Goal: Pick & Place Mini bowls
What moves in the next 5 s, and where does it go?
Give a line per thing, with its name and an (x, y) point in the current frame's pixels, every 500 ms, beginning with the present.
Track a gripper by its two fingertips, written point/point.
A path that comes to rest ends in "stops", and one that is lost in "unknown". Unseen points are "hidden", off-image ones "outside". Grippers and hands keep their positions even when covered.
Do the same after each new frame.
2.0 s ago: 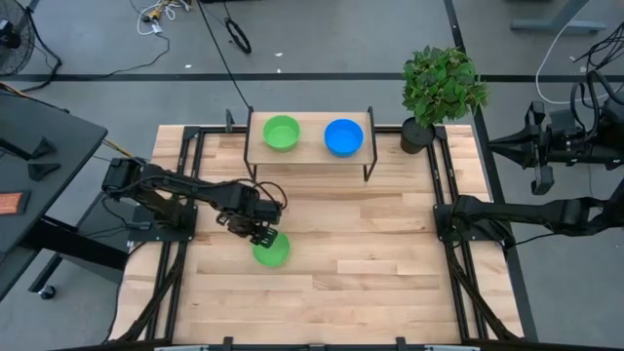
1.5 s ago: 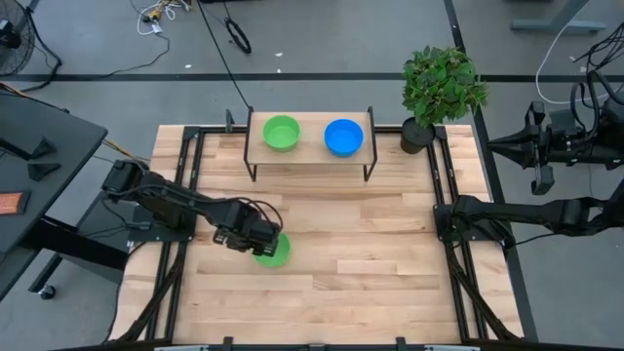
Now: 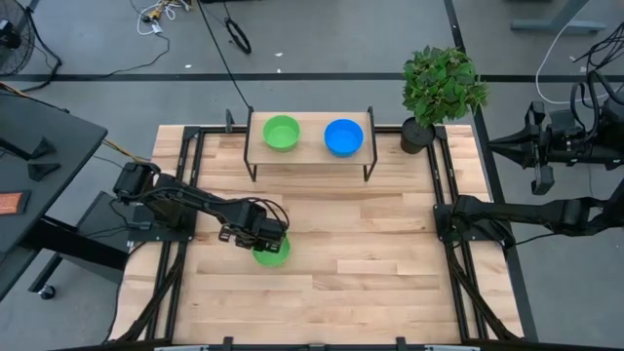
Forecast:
green mini bowl: (271, 249) (271, 253) (271, 253) (271, 251) (276, 229) (281, 174) (284, 137) (286, 129) (288, 121) (287, 122) (282, 124)
robot's left gripper: (253, 247)/(257, 249) (255, 248)/(255, 248) (255, 246)/(255, 246) (255, 243)/(255, 243) (259, 224)/(259, 224) (270, 175)/(270, 175) (260, 124)/(260, 124) (262, 107)/(262, 107) (270, 113)/(270, 113) (271, 123)/(271, 123) (265, 122)/(265, 122)

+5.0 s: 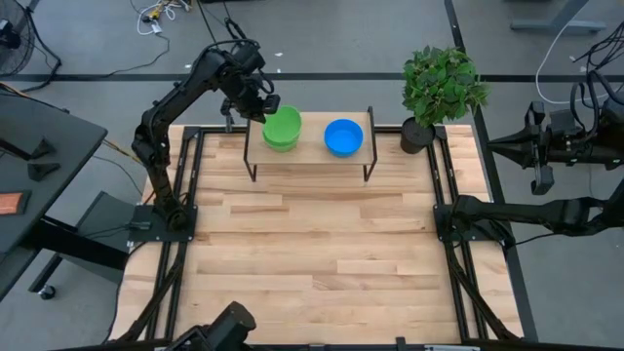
robot's left gripper: (265, 122)/(265, 122) (263, 121)/(263, 121) (263, 122)/(263, 122) (262, 123)/(262, 123) (263, 124)/(263, 124) (261, 124)/(265, 125) (260, 126)/(265, 127) (256, 118)/(261, 120) (268, 104)/(270, 109) (266, 104)/(267, 104) (271, 102)/(271, 102)

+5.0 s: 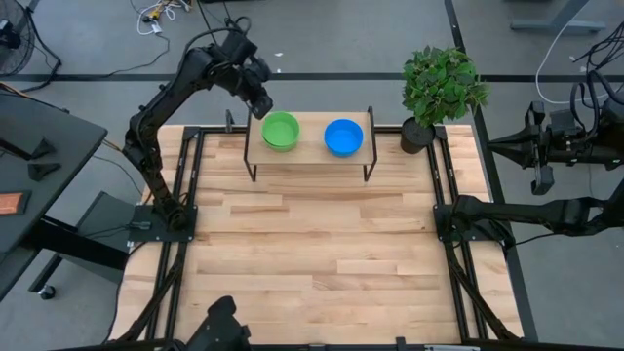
robot's left gripper: (271, 102)/(271, 102) (284, 97)/(284, 97) (279, 101)/(279, 101) (272, 112)/(272, 112) (268, 121)/(268, 121) (266, 124)/(266, 124) (266, 124)/(266, 124) (273, 133)/(273, 133) (281, 148)/(281, 148) (296, 182)/(296, 182) (286, 199)/(286, 199)

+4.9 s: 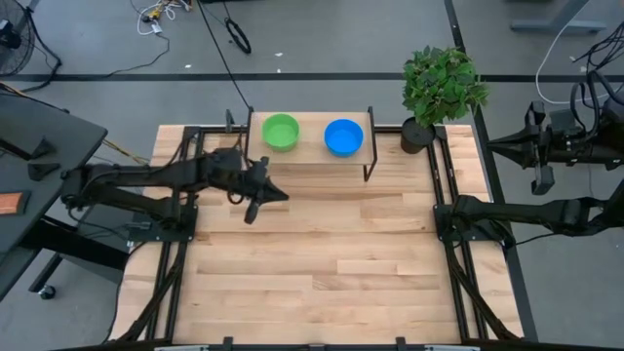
robot's left gripper: (288, 198)/(288, 198) (279, 209)/(279, 209) (265, 212)/(265, 212) (257, 209)/(257, 209) (253, 213)/(253, 213) (249, 214)/(249, 214) (243, 212)/(243, 212) (243, 213)/(243, 213) (240, 219)/(240, 219) stops

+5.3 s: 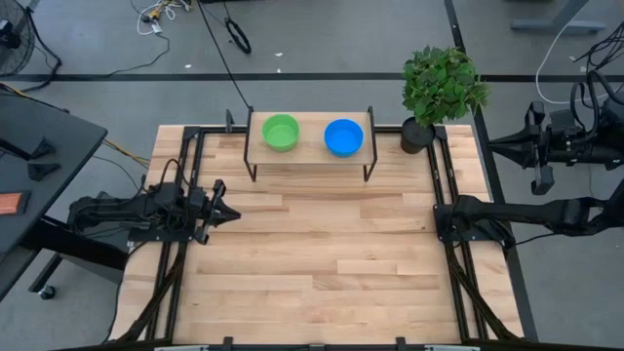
robot's right gripper: (484, 147)/(484, 145) (484, 147)/(484, 145) (484, 147)/(484, 145) (486, 142)/(485, 140) (461, 104)/(461, 102) (419, 130)/(418, 128) (413, 158)/(412, 156) (424, 177)/(424, 175) (421, 194)/(421, 192) (411, 198)/(411, 196) (395, 203)/(395, 202)

